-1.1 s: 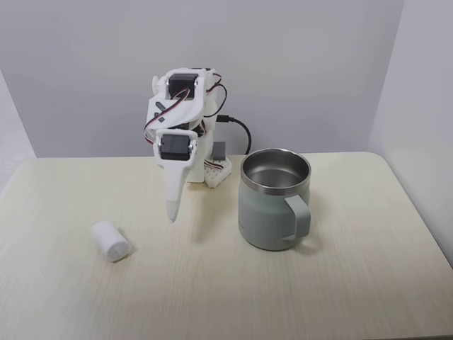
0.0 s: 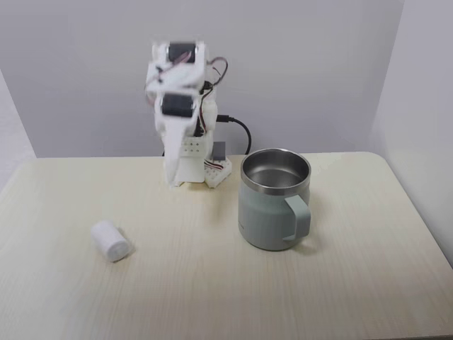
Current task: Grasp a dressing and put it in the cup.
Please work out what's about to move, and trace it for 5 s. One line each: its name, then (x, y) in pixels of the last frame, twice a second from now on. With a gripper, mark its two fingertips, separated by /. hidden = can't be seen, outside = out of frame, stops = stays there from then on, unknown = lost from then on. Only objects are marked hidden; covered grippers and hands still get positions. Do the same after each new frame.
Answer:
white gauze dressing roll: (110, 241) (110, 241) (110, 241) (111, 240) (109, 240) (108, 238) (122, 228) (161, 194) (227, 154) (288, 137) (279, 163)
white robot gripper: (171, 187)/(172, 183) (139, 160)/(168, 164) (110, 177)/(150, 181) (88, 219)/(131, 222) (85, 244)/(122, 243) (92, 253)/(118, 248) (107, 244)/(127, 240) (143, 210)/(158, 208) (210, 170)/(225, 166) (275, 154)/(292, 152) (268, 163)/(294, 159)

